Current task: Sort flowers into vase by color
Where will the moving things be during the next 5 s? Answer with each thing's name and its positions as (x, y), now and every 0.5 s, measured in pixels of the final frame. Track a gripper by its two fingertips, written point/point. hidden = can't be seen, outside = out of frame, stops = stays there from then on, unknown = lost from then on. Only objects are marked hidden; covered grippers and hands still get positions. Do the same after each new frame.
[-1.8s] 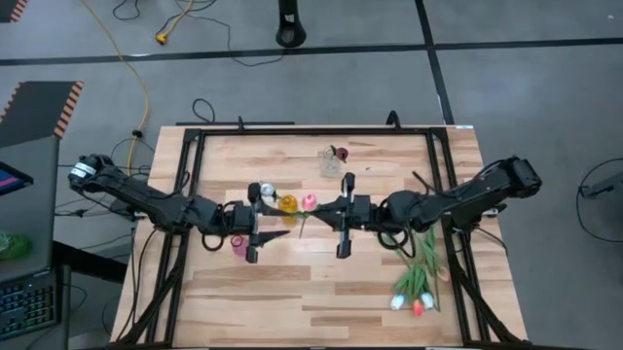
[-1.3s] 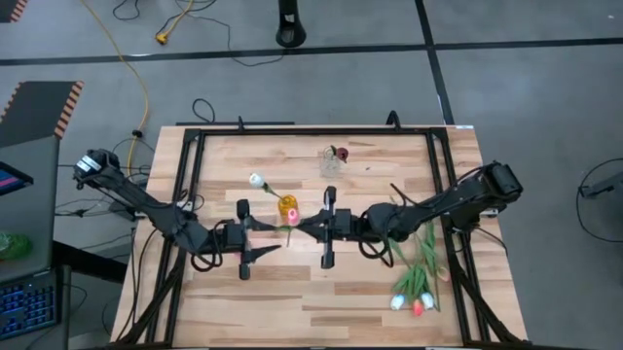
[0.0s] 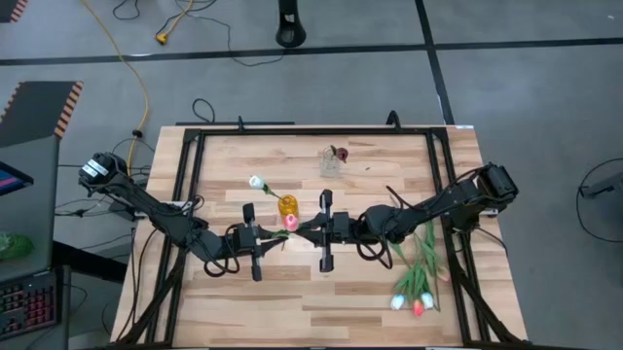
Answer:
short pink tulip: (287, 230) (287, 230) (257, 227) (234, 222) (233, 218) (233, 215) (239, 218) (247, 225) stops
robot's left gripper: (288, 236)/(288, 236) (288, 236)/(288, 236) (262, 231)/(262, 231) (240, 227)/(240, 227) (236, 223)/(236, 223) (238, 223)/(238, 223) (239, 227)/(240, 228) (238, 233)/(240, 242) (236, 232)/(237, 240) (241, 240)/(241, 248) (241, 240)/(242, 248)
robot's right gripper: (289, 229)/(289, 228) (289, 237)/(290, 224) (304, 242)/(303, 224) (308, 246)/(307, 229) (308, 246)/(308, 230) (308, 246)/(308, 230) (308, 246)/(308, 230) (308, 246)/(308, 230) (322, 243)/(323, 228) (374, 237)/(383, 227) (395, 248)/(404, 238)

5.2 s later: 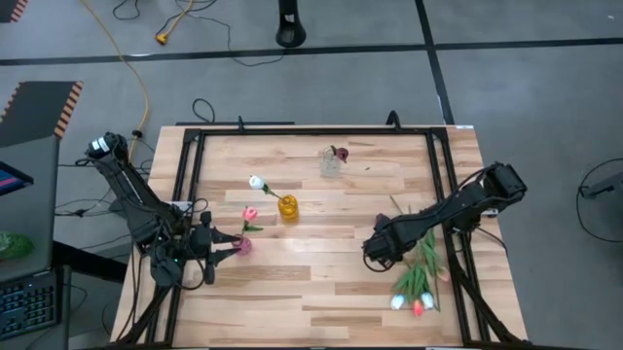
dark red tulip: (399, 250) (399, 250) (388, 247) (377, 244) (368, 220) (369, 179) (371, 138) (358, 119) (344, 112) stops
white tulip: (409, 278) (409, 278) (407, 274) (406, 269) (397, 262) stops
coral pink tulip: (418, 282) (418, 282) (416, 278) (415, 274) (412, 269) (410, 268) stops
long white tulip: (420, 263) (420, 263) (418, 260) (417, 256) (411, 253) stops
robot's right gripper: (398, 249)/(407, 240) (395, 256)/(402, 247) (395, 253)/(396, 251) (376, 245)/(376, 245) (361, 227)/(362, 226) (368, 185)/(368, 184) (367, 141)/(367, 140) (354, 115)/(355, 114) (338, 116)/(339, 115) (337, 119)/(338, 118) (336, 121)/(338, 119)

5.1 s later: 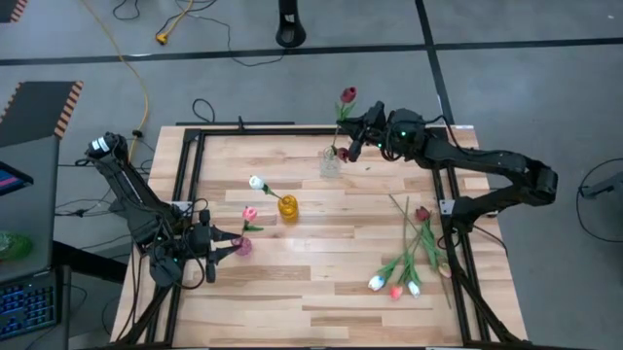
dark red tulip: (343, 114) (344, 135) (345, 144) stops
long pink tulip: (422, 238) (422, 238) (422, 238) (422, 238) (422, 238) (422, 238) (422, 238) (423, 238) (424, 237) (422, 234) (411, 233)
robot's right gripper: (336, 122)/(338, 120) (334, 129)/(341, 119) (353, 138)/(361, 127) (385, 168)/(392, 160) (396, 217)/(402, 207) (404, 233)/(411, 221) (412, 234)/(419, 222) (417, 234)/(423, 223) (421, 232)/(424, 225) (419, 229)/(419, 228) (403, 231)/(403, 229)

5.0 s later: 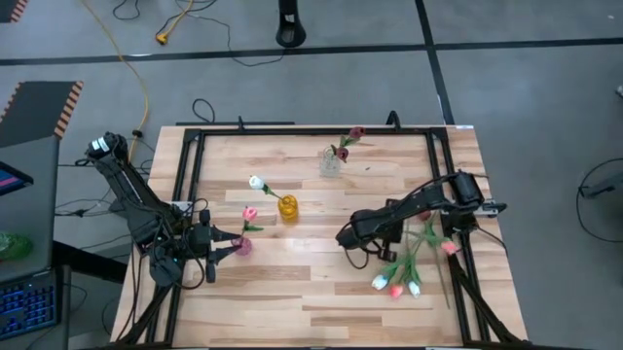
long pink tulip: (411, 233) (353, 247) (317, 261) (308, 256) (302, 266) (302, 275) stops
robot's left gripper: (241, 237)/(242, 246) (241, 237)/(242, 246) (241, 237)/(242, 246) (241, 237)/(242, 246) (241, 239)/(243, 247) (242, 259)/(242, 267) (262, 275)/(262, 281) (283, 275)/(287, 281) (284, 283)/(289, 288) (287, 282)/(292, 287) (292, 272)/(297, 276)
robot's right gripper: (403, 231)/(403, 229) (347, 257)/(346, 256) (311, 264)/(310, 263) (303, 257)/(302, 256) (305, 257)/(299, 252) (306, 253)/(299, 242) (325, 246)/(319, 234) (339, 238)/(334, 226) (340, 245)/(335, 233) stops

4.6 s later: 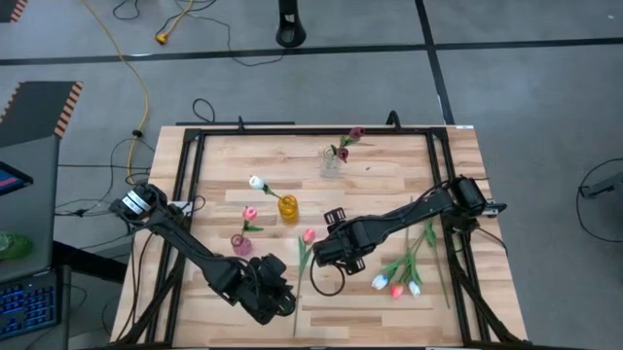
long pink tulip: (302, 275) (302, 275) (302, 275) (302, 275) (302, 275) (300, 277) (298, 279) (294, 284) (287, 289) (273, 280) (255, 262)
robot's left gripper: (288, 280)/(293, 286) (292, 271)/(298, 275) (296, 277)/(302, 280) (298, 273)/(304, 276) (302, 263)/(308, 266) (302, 264)/(305, 266) (303, 265)/(303, 265) (299, 275)/(299, 275) (294, 280)/(294, 280) (280, 272)/(280, 272) (251, 251)/(251, 251)
robot's right gripper: (340, 247)/(335, 234) (338, 249)/(333, 237) (346, 261)/(340, 249) (346, 265)/(340, 252) (346, 264)/(340, 252) (346, 264)/(340, 252) (346, 264)/(340, 252) (347, 264)/(341, 252) (350, 259)/(344, 245) (358, 249)/(354, 233) (357, 242)/(353, 227)

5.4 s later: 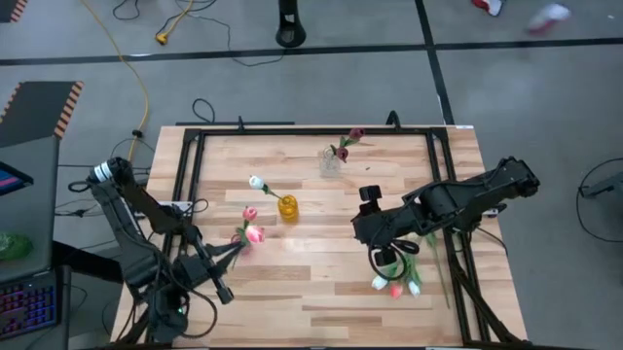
long pink tulip: (241, 249) (237, 232) (233, 215) (229, 197) (233, 200) (237, 203) (240, 205) (241, 207) (243, 211) stops
robot's left gripper: (244, 241)/(244, 241) (233, 221)/(233, 221) (226, 198)/(226, 198) (229, 193)/(229, 193) (233, 192)/(233, 192) (240, 200)/(240, 200) (241, 201)/(241, 201) (241, 203)/(241, 203) (239, 202)/(244, 207) (240, 210)/(246, 219) (235, 230)/(239, 240)

